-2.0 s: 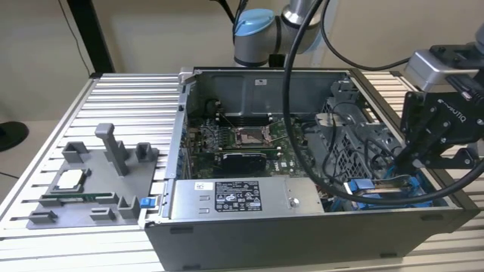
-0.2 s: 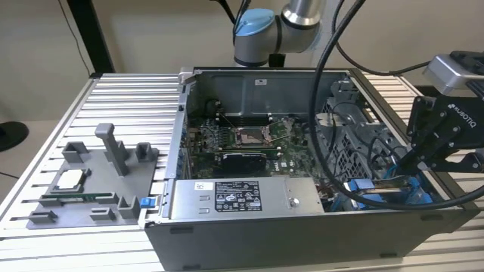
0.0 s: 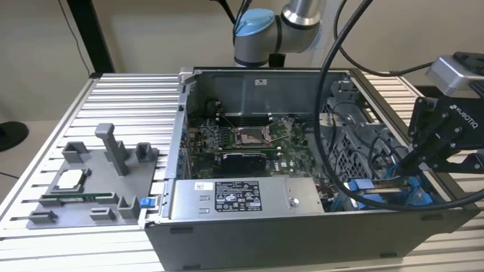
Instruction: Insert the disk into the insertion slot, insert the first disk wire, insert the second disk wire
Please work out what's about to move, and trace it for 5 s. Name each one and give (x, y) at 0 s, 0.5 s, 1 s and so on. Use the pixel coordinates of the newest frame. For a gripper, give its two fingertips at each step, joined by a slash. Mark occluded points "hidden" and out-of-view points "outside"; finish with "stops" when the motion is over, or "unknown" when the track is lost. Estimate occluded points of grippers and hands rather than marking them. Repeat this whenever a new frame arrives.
gripper: (408, 168)/(408, 168) (408, 169)/(408, 169) (408, 169)/(408, 169) (408, 169)/(408, 169) (406, 172)/(406, 172) (404, 172)/(404, 172) (403, 173)/(403, 173) stops

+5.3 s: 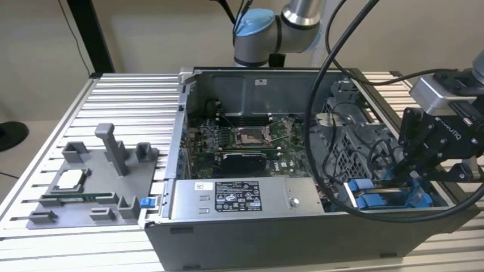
gripper: (400, 175)/(400, 175) (399, 175)/(399, 175) (398, 177)/(398, 177) (398, 177)/(398, 177) (389, 152)/(419, 197) (394, 144)/(426, 189) (399, 137)/(432, 182) (399, 137)/(432, 182) (399, 137)/(432, 182) (400, 137)/(433, 182) (403, 136)/(436, 181)

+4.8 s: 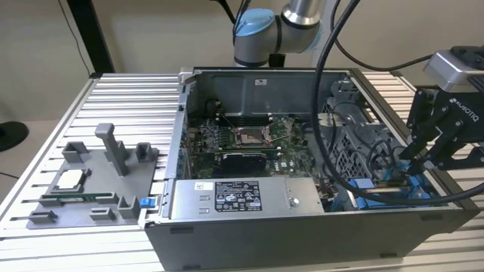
gripper: (401, 136)/(435, 182) (403, 134)/(436, 179) (403, 132)/(437, 177) (407, 132)/(442, 177) (408, 132)/(446, 177) (409, 134)/(449, 178) (411, 133)/(451, 177) (411, 133)/(450, 177) (410, 134)/(447, 178) (410, 134)/(444, 178) (418, 158)/(418, 158)

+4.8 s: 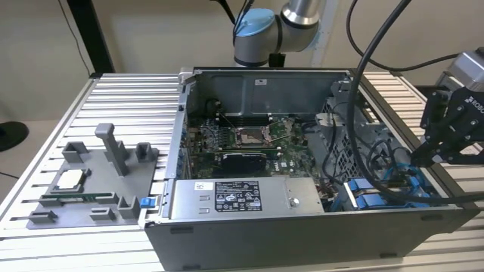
black disk power cable: (387, 153) (387, 153) (387, 153) (386, 151) (385, 150) (383, 149) (380, 150) (377, 151) stops
gripper: (410, 133)/(442, 178) (417, 157)/(417, 157) (417, 155)/(417, 155) (418, 151)/(418, 151) (417, 148)/(417, 148) (412, 147)/(412, 147) (403, 147)/(403, 147) (397, 148)/(397, 148) (392, 150)/(392, 150) stops

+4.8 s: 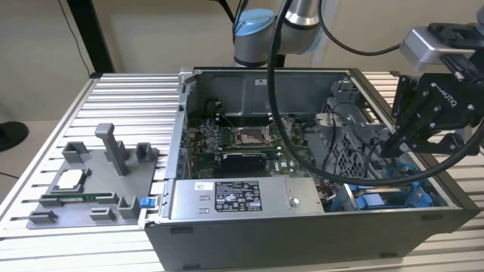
gripper: (390, 151)/(390, 151) (391, 154)/(391, 154) (393, 157)/(393, 157) (393, 157)/(393, 157) (392, 158)/(392, 158) (392, 158)/(392, 158) (392, 158)/(392, 158) (391, 161)/(391, 161) (390, 164)/(390, 164) (389, 166)/(389, 166) (391, 168)/(391, 168)

